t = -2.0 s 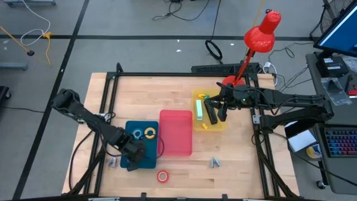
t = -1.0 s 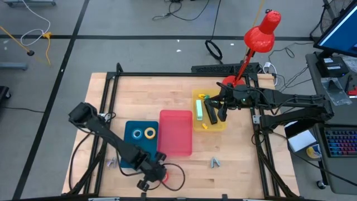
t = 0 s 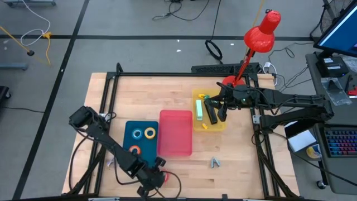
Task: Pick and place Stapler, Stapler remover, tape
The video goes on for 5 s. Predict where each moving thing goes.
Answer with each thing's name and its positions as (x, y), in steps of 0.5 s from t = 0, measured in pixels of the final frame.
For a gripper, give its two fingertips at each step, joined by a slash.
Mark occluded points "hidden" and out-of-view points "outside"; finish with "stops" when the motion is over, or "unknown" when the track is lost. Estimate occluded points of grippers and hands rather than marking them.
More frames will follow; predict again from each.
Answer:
robot's left gripper: (163, 181)/(161, 184) (164, 178)/(162, 182) (164, 179)/(160, 186) (162, 181)/(161, 182) (167, 172)/(166, 173) (151, 151)/(151, 152) (143, 150)/(143, 151) (145, 151)/(145, 152) (148, 151)/(148, 153) (149, 150)/(149, 155) (140, 156)/(142, 161)
robot's right gripper: (208, 103)/(210, 99) (208, 103)/(210, 99) (208, 103)/(210, 99) (208, 103)/(210, 99) (207, 104)/(208, 99) (220, 105)/(221, 101) (225, 110)/(225, 106) stops

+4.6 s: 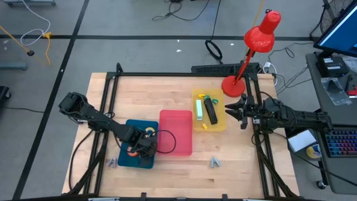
robot's left gripper: (149, 150)/(149, 155) (138, 160)/(140, 164) (110, 171)/(112, 174) (106, 166)/(109, 168) (104, 162)/(111, 166) (102, 162)/(107, 165) (104, 160)/(108, 162) (104, 158)/(108, 161) (107, 161)/(109, 163) (107, 164)/(107, 165) (115, 157)/(115, 157)

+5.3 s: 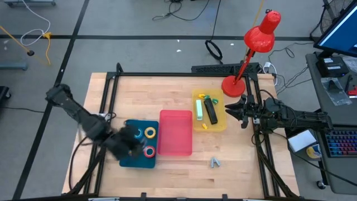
lavender staple remover: hidden (174, 135) (175, 138) (174, 141) stops
robot's left gripper: (142, 145)/(142, 146) (174, 135)/(175, 136) (173, 137)/(174, 138) (173, 137)/(174, 140) (171, 132)/(172, 134) (152, 127)/(153, 130) (142, 118)/(143, 121) (136, 113)/(137, 115) (141, 117)/(141, 119) stops
robot's right gripper: (225, 110)/(225, 107) (225, 110)/(225, 107) (225, 110)/(225, 107) (225, 110)/(225, 107) (225, 110)/(225, 108) (227, 110)/(226, 108) (223, 107)/(223, 104) (214, 109)/(214, 104) (213, 127)/(213, 122) (217, 147)/(217, 142) (213, 149)/(212, 144)

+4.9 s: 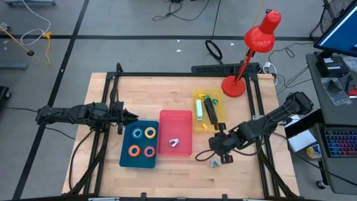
light blue staple remover: (215, 162) (215, 162) (215, 162) (215, 162) (215, 162) (215, 162) (215, 162) (215, 163) (215, 164) (190, 137) (181, 122)
robot's right gripper: (215, 148)/(214, 143) (211, 150)/(211, 145) (211, 151)/(212, 146) (217, 154)/(220, 146) (218, 159)/(224, 151) (216, 163)/(221, 157) (218, 166)/(222, 161) (216, 166)/(219, 162) (216, 165)/(217, 165) (193, 138)/(193, 138) (182, 122)/(182, 121)

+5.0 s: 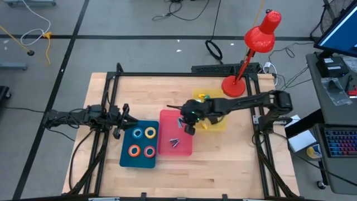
robot's right gripper: (182, 122)/(182, 121) (181, 127)/(182, 125) (179, 127)/(179, 122) (200, 123)/(200, 119) (219, 126)/(219, 123) (229, 126)/(228, 123) (226, 132)/(224, 129) (229, 132)/(227, 129) (223, 123)/(223, 120) stops

